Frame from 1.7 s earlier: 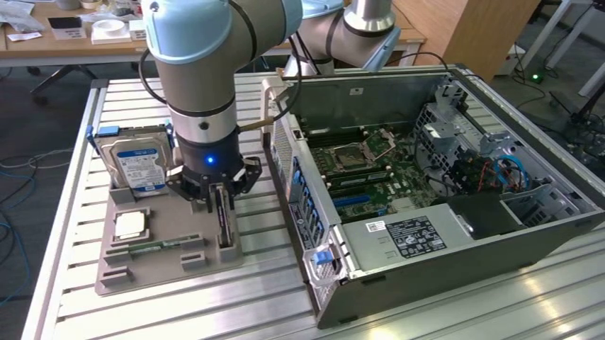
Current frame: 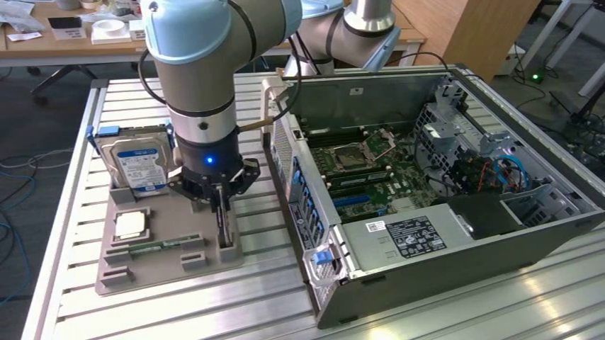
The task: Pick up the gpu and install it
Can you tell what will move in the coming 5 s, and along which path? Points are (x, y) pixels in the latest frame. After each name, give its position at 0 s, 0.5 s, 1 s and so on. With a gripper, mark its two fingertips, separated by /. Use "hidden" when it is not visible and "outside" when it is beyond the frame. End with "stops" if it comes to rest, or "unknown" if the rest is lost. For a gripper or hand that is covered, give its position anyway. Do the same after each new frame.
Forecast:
graphics card: (221, 209) (221, 209) (221, 209) (221, 209) (221, 208) (221, 205) (220, 201) (219, 196) (218, 190) (217, 184) (217, 177)
gripper: (227, 207)/(214, 209) (225, 207)/(215, 209) (225, 207)/(215, 209) (225, 207)/(215, 209) (225, 207)/(215, 208) (225, 204)/(215, 206) (224, 201)/(214, 202) (224, 195)/(213, 197) (223, 189)/(212, 191) (222, 183)/(211, 185) (222, 177)/(210, 178)

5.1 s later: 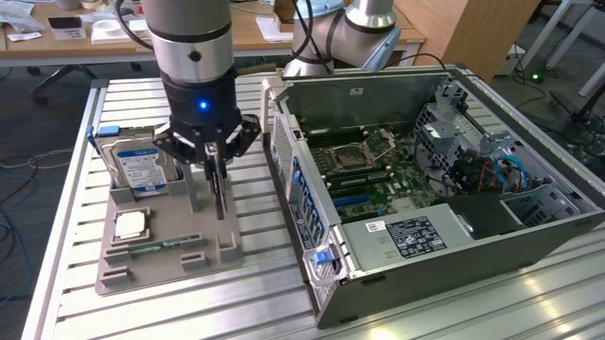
graphics card: (216, 176) (215, 167) (214, 159) (213, 150) (212, 144) (211, 137) (210, 130) (209, 123) (209, 117) (208, 111) (208, 109)
gripper: (222, 175)/(210, 177) (221, 168)/(209, 169) (220, 160)/(208, 161) (219, 152)/(206, 153) (218, 144)/(205, 146) (217, 137)/(204, 138) (217, 131)/(203, 132) (216, 124)/(202, 125) (215, 118)/(201, 119) (215, 113)/(201, 114) (214, 109)/(200, 110)

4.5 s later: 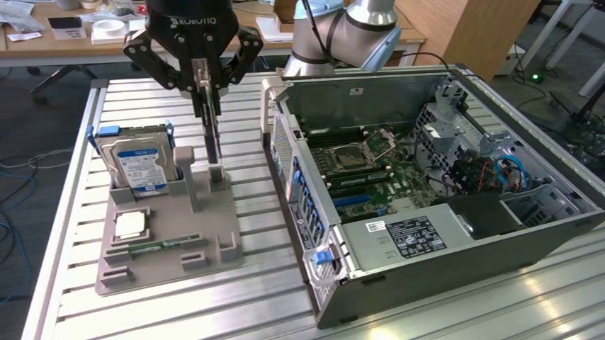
graphics card: (208, 111) (208, 109) (207, 107) (207, 105) (209, 105) (214, 104) (224, 103) (235, 102) (247, 101) (260, 100) (273, 98)
gripper: (215, 113)/(201, 114) (214, 109)/(200, 110) (214, 106)/(200, 107) (214, 106)/(200, 107) (215, 106)/(200, 107) (219, 106)/(205, 107) (227, 105)/(213, 106) (237, 104)/(223, 105) (248, 103)/(234, 104) (259, 102)/(246, 103) (271, 101)/(258, 102)

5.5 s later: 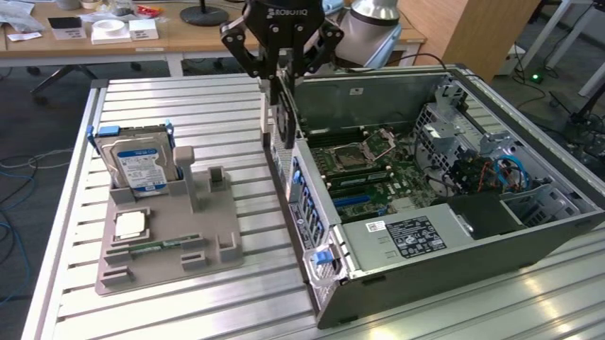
graphics card: (285, 97) (297, 97) (308, 96) (321, 95) (333, 94) (344, 93) (355, 92) (366, 91) (376, 90) (388, 89) (400, 88)
gripper: (282, 100)/(270, 102) (294, 99)/(282, 100) (306, 98)/(294, 100) (318, 97)/(306, 99) (331, 96)/(319, 97) (343, 95)/(332, 96) (354, 94)/(343, 95) (364, 93)/(353, 94) (376, 92)/(365, 93) (389, 91)/(379, 92) (401, 90)/(391, 91)

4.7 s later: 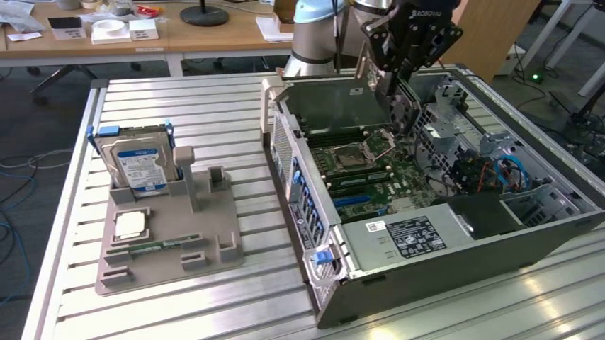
graphics card: (393, 89) (404, 88) (414, 87) (425, 86) (436, 85) (445, 84) (452, 83) (456, 83) (461, 82) (465, 82) (468, 81)
gripper: (395, 91)/(384, 92) (404, 90)/(394, 91) (413, 89)/(403, 90) (426, 88)/(416, 89) (438, 87)/(429, 88) (448, 87)/(439, 87) (455, 86)/(446, 87) (459, 86)/(451, 86) (465, 85)/(456, 86) (472, 85)/(463, 85) (474, 84)/(465, 85)

